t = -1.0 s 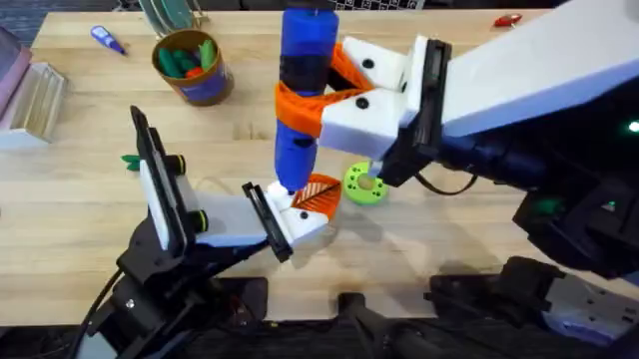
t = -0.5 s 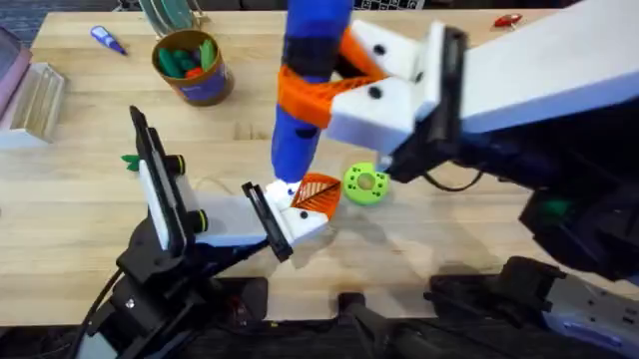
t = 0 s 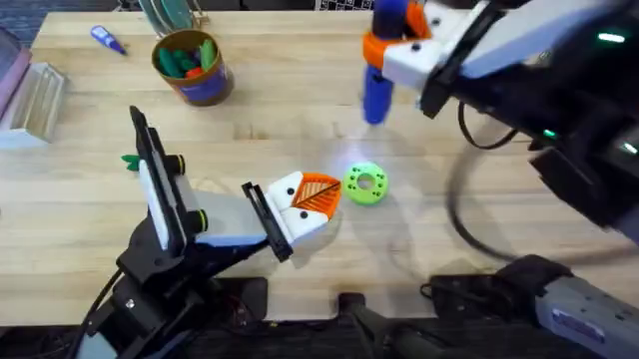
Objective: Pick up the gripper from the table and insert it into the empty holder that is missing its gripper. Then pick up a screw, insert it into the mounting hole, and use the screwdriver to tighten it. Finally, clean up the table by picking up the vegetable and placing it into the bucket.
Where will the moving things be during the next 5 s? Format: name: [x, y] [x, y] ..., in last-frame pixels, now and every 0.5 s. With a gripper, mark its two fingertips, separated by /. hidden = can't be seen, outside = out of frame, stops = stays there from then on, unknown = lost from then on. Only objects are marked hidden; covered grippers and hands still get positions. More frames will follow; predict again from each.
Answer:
blue electric screwdriver: [384, 52] hidden [407, 94] stops
dark green toy vegetable: [151, 162] [151, 162] [151, 162] [151, 162] [151, 162] hidden hidden [151, 162] [151, 162] [151, 161] [152, 132]
left gripper: [339, 182]/[341, 185] [339, 182]/[341, 185] [339, 182]/[341, 185] [331, 171]/[350, 199] [317, 150]/[353, 195] [224, 110]/[290, 136] [182, 118]/[262, 117] [128, 163]/[190, 130] [125, 178]/[154, 137] [152, 181]/[173, 148] [152, 143]/[166, 129]
right gripper: [364, 41]/[378, 25] [393, 94]/[398, 77] [388, 102]/[390, 82] [391, 114]/[415, 68] [397, 106]/[447, 66] [393, 93]/[449, 56] [391, 87]/[448, 52] [391, 86]/[448, 54] [391, 86]/[448, 54] [392, 83]/[449, 50] [393, 70]/[454, 36]

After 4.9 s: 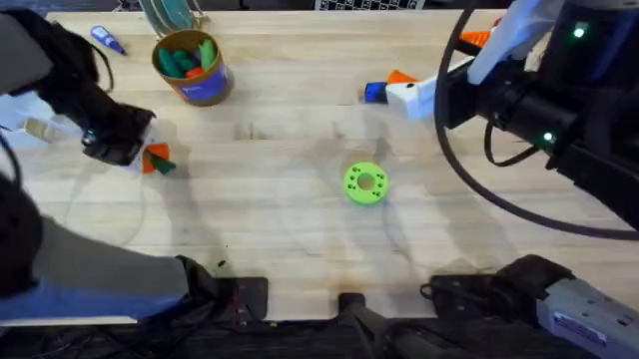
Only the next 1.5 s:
dark green toy vegetable: [152, 158] [153, 31] [169, 44] [182, 55]
left gripper: [154, 170]/[167, 156] [147, 39]/[164, 24] [161, 50]/[185, 19] [173, 59]/[203, 15]
right gripper: [392, 71]/[453, 37] [393, 68]/[455, 34] [392, 62]/[451, 28] [390, 58]/[448, 24]

